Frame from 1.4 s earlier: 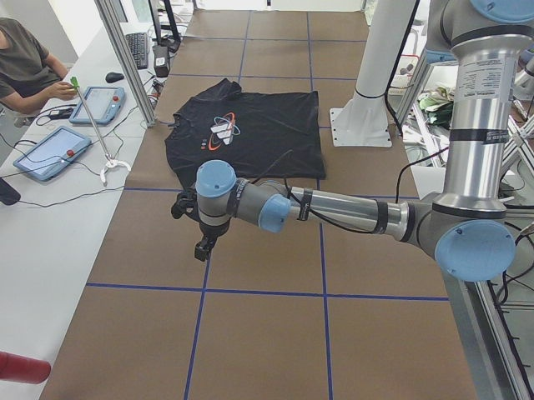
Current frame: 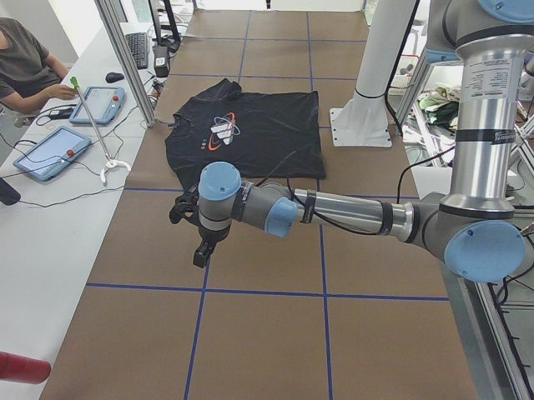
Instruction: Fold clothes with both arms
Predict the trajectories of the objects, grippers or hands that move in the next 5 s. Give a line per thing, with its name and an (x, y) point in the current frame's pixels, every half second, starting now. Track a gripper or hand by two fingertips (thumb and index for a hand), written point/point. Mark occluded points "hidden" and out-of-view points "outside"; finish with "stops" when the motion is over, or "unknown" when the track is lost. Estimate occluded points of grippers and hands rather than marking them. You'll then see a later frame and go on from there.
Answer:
hand on the left: (72, 87)/(76, 93) (69, 85)/(73, 90) (66, 83)/(70, 87) (63, 81)/(68, 85) (63, 81)/(68, 85) (62, 84)/(67, 89) stops
robot's left gripper: (204, 262)/(219, 237) (203, 251)/(219, 226) (204, 241)/(221, 217) stops
robot's right gripper: (269, 10)/(268, 3) (264, 16)/(263, 10) (244, 34)/(244, 28) (228, 50)/(229, 45) (223, 66)/(224, 60) (224, 74)/(225, 68) (226, 78)/(226, 73) (226, 79)/(227, 74) stops

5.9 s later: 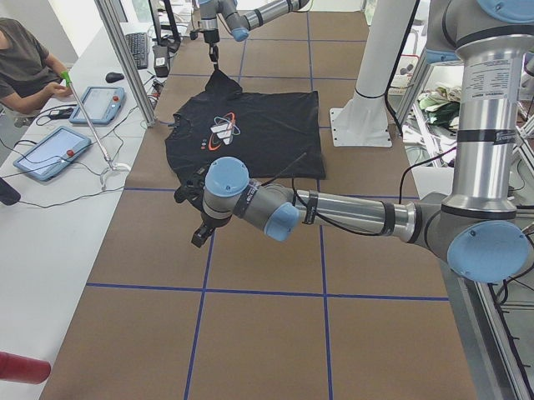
hand on the left: (64, 86)/(70, 90) (62, 82)/(67, 86) (60, 77)/(65, 80) (61, 76)/(67, 80) (68, 83)/(73, 88) (69, 85)/(75, 90) stops
robot's left gripper: (202, 240)/(221, 217) (201, 239)/(220, 216) (201, 239)/(220, 216) (197, 232)/(215, 209) (183, 196)/(198, 175) (176, 185)/(190, 167) (178, 189)/(190, 174) (180, 198)/(189, 186) (183, 200)/(190, 190) stops
robot's right gripper: (217, 70)/(217, 70) (215, 84)/(215, 84) (214, 103)/(214, 103) (215, 109)/(215, 108) (213, 108)/(217, 102) (228, 89)/(232, 83) (233, 81)/(237, 75) stops

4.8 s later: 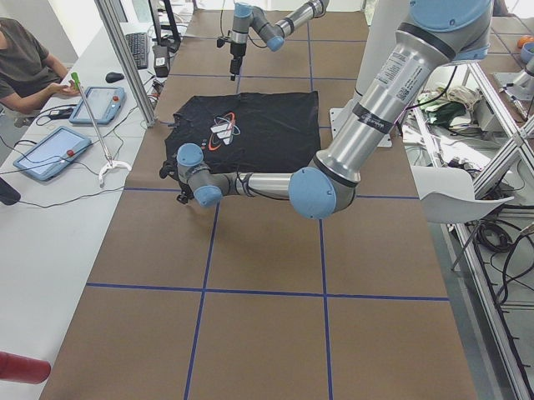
robot's left gripper: (186, 201)/(193, 191) (187, 200)/(193, 191) (189, 200)/(195, 191) (190, 198)/(194, 193) (193, 179)/(193, 179) (197, 147)/(197, 147) (204, 135)/(204, 135) (202, 136)/(207, 125) (212, 141)/(219, 122) (218, 146)/(224, 128) (223, 152)/(229, 132)
robot's right gripper: (233, 81)/(237, 75) (233, 81)/(237, 75) (233, 81)/(237, 76) (233, 81)/(237, 75) (233, 81)/(237, 76) (233, 82)/(237, 76) (233, 82)/(237, 77) (232, 83)/(237, 78) (256, 85)/(263, 81) (288, 88)/(294, 84) (308, 93)/(311, 88)

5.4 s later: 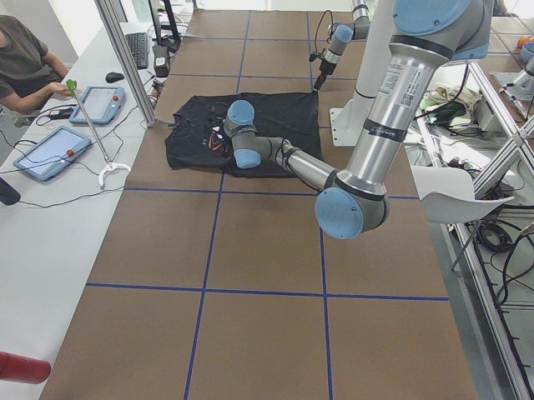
hand on the left: (65, 86)/(71, 93) (63, 83)/(68, 87) (60, 81)/(65, 81) (58, 79)/(62, 77) (57, 81)/(61, 80) (55, 84)/(59, 82) stops
robot's left gripper: (224, 153)/(230, 134) (225, 155)/(230, 136) (225, 157)/(231, 137) (229, 153)/(233, 133) (260, 159)/(261, 139) (295, 168)/(293, 149) (317, 177)/(312, 159) (321, 177)/(317, 162) (325, 180)/(320, 165) (328, 177)/(324, 166) (325, 171)/(325, 170)

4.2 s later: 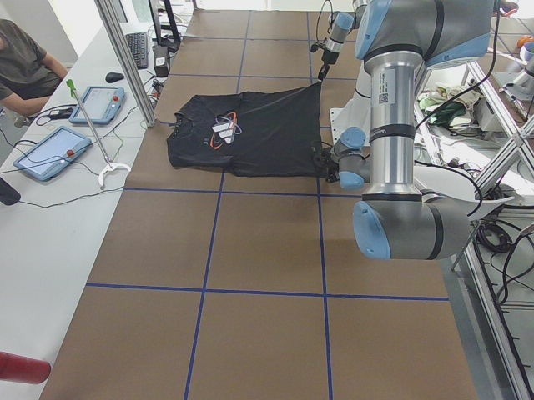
black printed t-shirt: (249, 133) (250, 133) (250, 133) (250, 131) (249, 128) (242, 128) (233, 129) (225, 130) (220, 132) (218, 134) (215, 136)
robot's left gripper: (327, 179)/(323, 166) (327, 174)/(325, 169) (326, 168)/(326, 167) (329, 148)/(329, 147) (312, 126)/(312, 125) (268, 134)/(268, 133) (235, 141)/(235, 141) (205, 143)/(205, 143) (191, 157)/(191, 156) (188, 162)/(188, 162) (183, 164)/(183, 162)
robot's right gripper: (318, 86)/(318, 86) (318, 86)/(318, 86) (317, 86)/(318, 86) (319, 78)/(319, 77) (311, 67)/(311, 67) (278, 64)/(278, 64) (250, 64)/(251, 64) (230, 71)/(230, 71) (218, 77)/(219, 77) (214, 80)/(215, 80) (207, 84)/(212, 80)

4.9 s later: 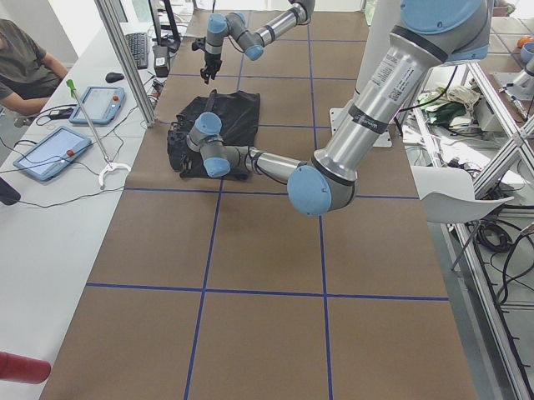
black printed t-shirt: (215, 136) (215, 136) (215, 136) (215, 136) (215, 136) (215, 136) (216, 135) (216, 135) (240, 126) (269, 115) (278, 115)
robot's left gripper: (183, 164)/(183, 162) (175, 165)/(175, 157) (173, 162)/(173, 153) (172, 161)/(173, 152) (172, 161)/(172, 152) (172, 161)/(172, 152) (172, 161)/(172, 152) (172, 161)/(172, 152) (174, 150)/(175, 141) (185, 137)/(186, 128) (207, 137)/(208, 128)
robot's right gripper: (207, 84)/(213, 80) (208, 81)/(216, 79) (234, 87)/(242, 85) (248, 92)/(256, 90) (252, 93)/(260, 91) (255, 95)/(262, 93) (258, 95)/(259, 95) (259, 92)/(259, 92) (283, 83)/(283, 83) (334, 80)/(334, 80) (328, 74)/(335, 70)

